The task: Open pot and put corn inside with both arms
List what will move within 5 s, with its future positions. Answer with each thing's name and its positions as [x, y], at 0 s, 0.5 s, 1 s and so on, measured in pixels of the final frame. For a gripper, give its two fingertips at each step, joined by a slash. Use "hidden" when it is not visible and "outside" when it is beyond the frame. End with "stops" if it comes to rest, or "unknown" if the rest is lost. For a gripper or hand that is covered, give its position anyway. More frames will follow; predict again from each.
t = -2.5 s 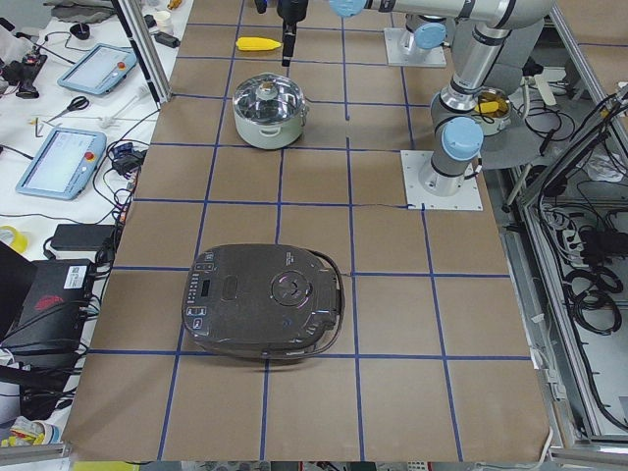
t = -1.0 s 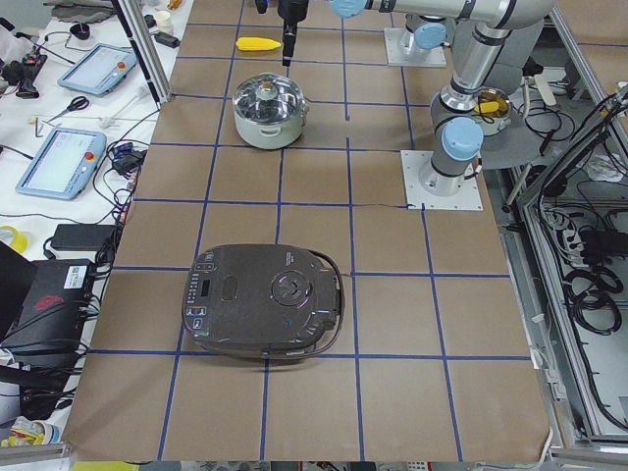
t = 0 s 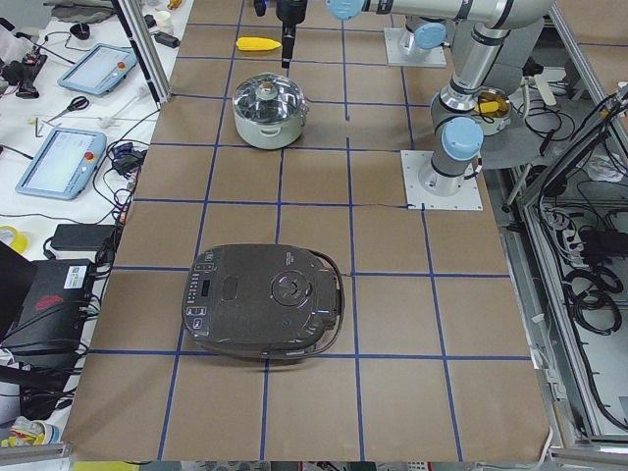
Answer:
glass pot lid: [268, 97] [268, 97] [268, 97] [268, 97] [268, 97] [268, 97] [268, 97] [268, 97] [265, 103] [258, 114] [254, 131]
robot's left gripper: [285, 70]/[286, 51] [273, 72]/[273, 54] [262, 83]/[262, 65] [261, 92]/[262, 74] [261, 96]/[264, 79] [264, 99]/[265, 84] [265, 100]/[267, 87] [265, 98]/[267, 89] [263, 96]/[265, 87] [258, 100]/[258, 91] [250, 133]/[251, 122]

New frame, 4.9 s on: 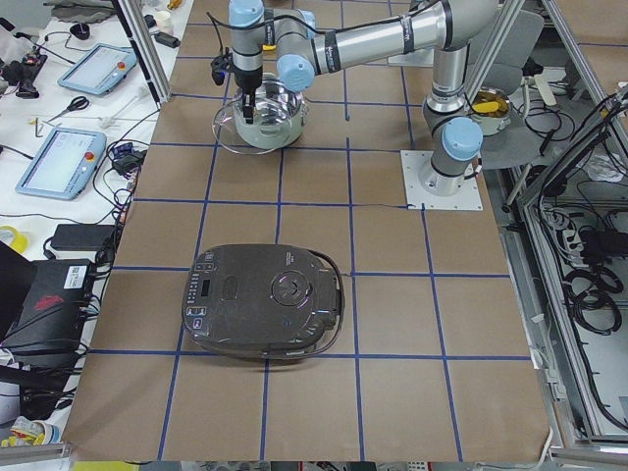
glass pot lid: [252, 124] [260, 164] [266, 186] [271, 195] [273, 200] stops
yellow corn cob: [257, 44] [257, 44] [257, 44] [257, 44] [257, 44] [257, 43] [256, 41] [255, 38] [253, 38] [254, 49] [259, 67]
robot's left gripper: [250, 126]/[251, 115] [257, 168]/[259, 156] [265, 191]/[268, 179] [269, 197]/[272, 186] [270, 202]/[272, 190] [270, 202]/[271, 190] [266, 205]/[268, 190] [264, 191]/[267, 171] [266, 130]/[269, 110] [280, 86]/[281, 65] [287, 73]/[288, 52]
robot's right gripper: outside outside outside [253, 29]/[254, 16] [252, 51]/[252, 39] [255, 52]/[256, 41] [257, 54]/[257, 49] [253, 48]/[254, 44] [247, 39]/[247, 34] [252, 54]/[252, 50] [261, 86]/[260, 81]

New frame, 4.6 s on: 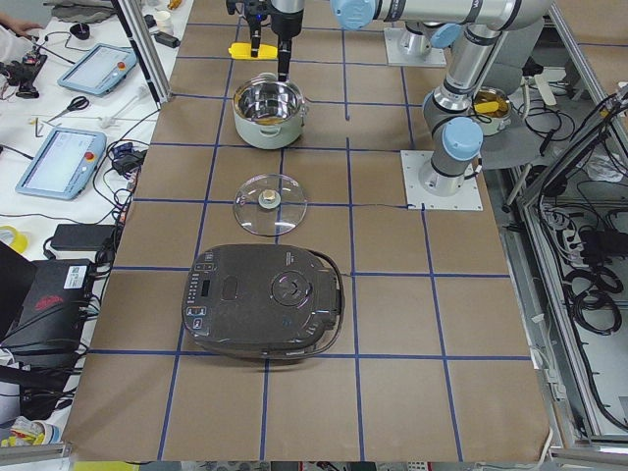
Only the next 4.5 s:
yellow corn cob: [254, 51] [260, 72] [266, 93] [268, 103] [267, 108] [267, 114] stops
robot's right gripper: [256, 62]/[255, 58] [262, 92]/[261, 88] [267, 107]/[267, 102] [264, 97]/[263, 85] [255, 46]/[256, 35] outside outside stops

